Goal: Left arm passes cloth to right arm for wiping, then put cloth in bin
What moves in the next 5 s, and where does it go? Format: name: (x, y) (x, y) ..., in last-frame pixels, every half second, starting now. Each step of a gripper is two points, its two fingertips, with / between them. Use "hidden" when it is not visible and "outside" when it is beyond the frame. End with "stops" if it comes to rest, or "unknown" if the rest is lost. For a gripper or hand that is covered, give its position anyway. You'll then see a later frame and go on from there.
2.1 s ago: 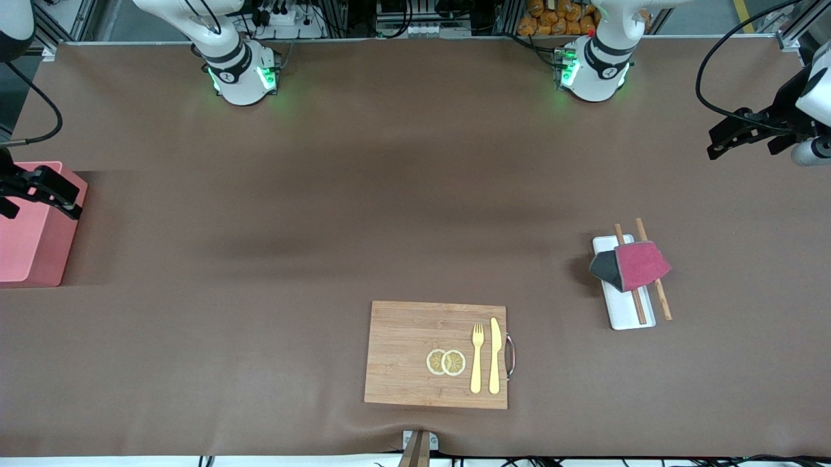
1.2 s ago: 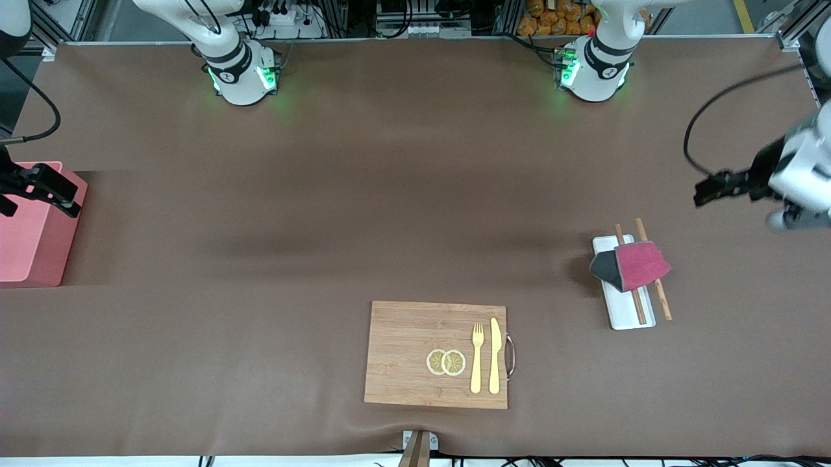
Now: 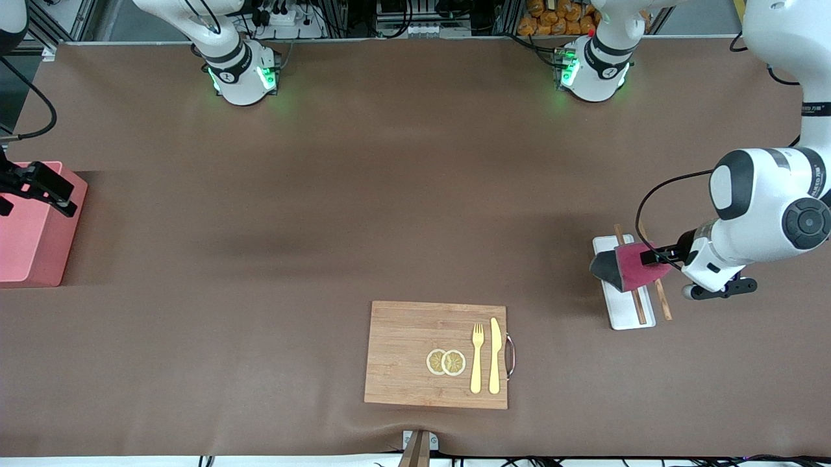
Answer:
pink and grey cloth: (631, 266) (631, 266) (630, 266) (622, 266) (601, 264) (580, 262) (496, 242) (420, 224) (345, 207) (321, 202) (321, 199)
robot's left gripper: (645, 261)/(678, 255) (643, 264)/(671, 259) (645, 265)/(664, 262) (653, 266)/(658, 265) (654, 269)/(657, 269) (597, 259)/(599, 259) (469, 221)/(472, 220) (378, 207)/(380, 206) (338, 196)/(340, 195) (327, 196)/(329, 195) (327, 197)/(329, 195)
robot's right gripper: (12, 211)/(71, 212) (13, 211)/(72, 212) (13, 211)/(72, 212) (13, 210)/(72, 212) (23, 201)/(80, 203) (67, 182)/(117, 190) (179, 150)/(209, 181) (261, 175)/(280, 214) (292, 212)/(303, 251) (300, 193)/(316, 231) (319, 187)/(333, 212)

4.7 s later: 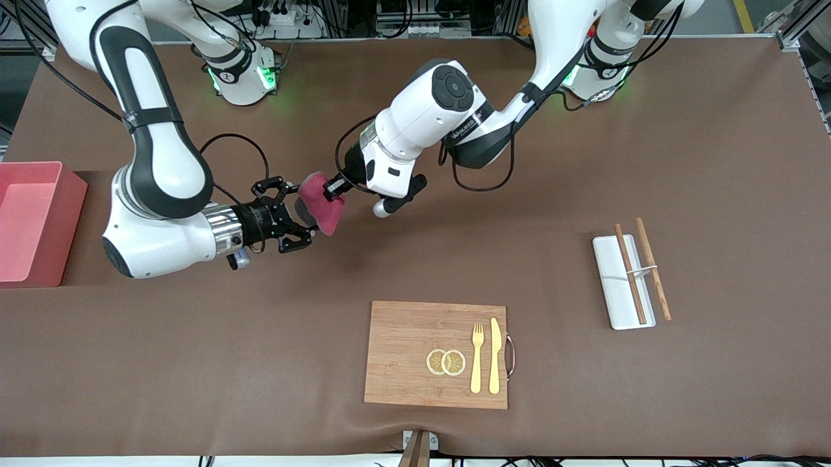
pink and grey cloth: (319, 202) (322, 198) (319, 209) (311, 245) (263, 271) (149, 278) (109, 296) (180, 294) (265, 278) (324, 261) (271, 269)
robot's left gripper: (327, 197)/(329, 195) (327, 197)/(329, 196) (321, 199)/(331, 193) (389, 213)/(418, 187) (523, 231)/(559, 210) (623, 244)/(667, 232) (696, 241)/(745, 235) (699, 240)/(749, 235) (703, 235)/(754, 230) (716, 219)/(771, 216) (712, 198)/(767, 195)
robot's right gripper: (306, 186)/(323, 223) (326, 193)/(332, 205) (322, 213)/(323, 214) (320, 259)/(322, 261) (252, 282)/(254, 283) (132, 289)/(134, 289) (87, 305)/(90, 304) (178, 304)/(180, 304) (269, 286)/(271, 286) (333, 267)/(335, 268) (284, 273)/(286, 274)

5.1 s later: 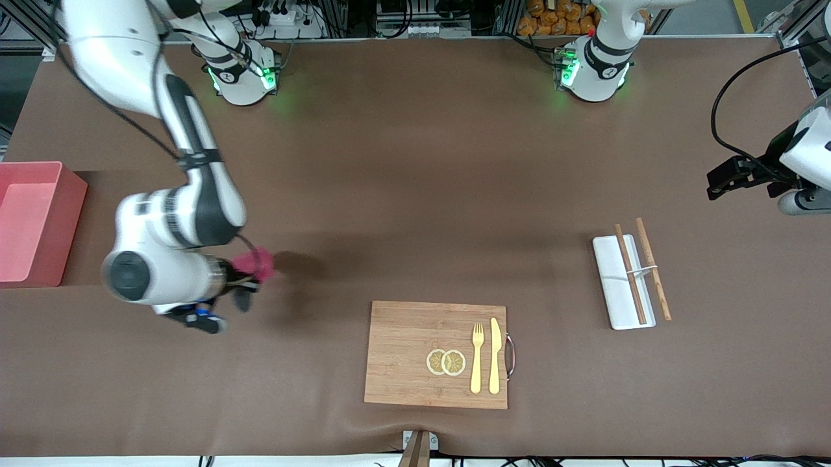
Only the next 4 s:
pink and grey cloth: (251, 272) (120, 264) (39, 245) hidden (16, 236) stops
robot's left gripper: (712, 196)/(768, 192) (712, 184)/(768, 182) (706, 181)/(762, 179) (703, 181)/(759, 180) (702, 181)/(758, 180) (704, 176)/(761, 175) (702, 170)/(758, 169) stops
robot's right gripper: (247, 277)/(249, 277) (119, 268)/(121, 268) outside outside outside/(3, 228) outside (15, 234)/(63, 232) (97, 237)/(140, 241) (96, 203)/(140, 209)

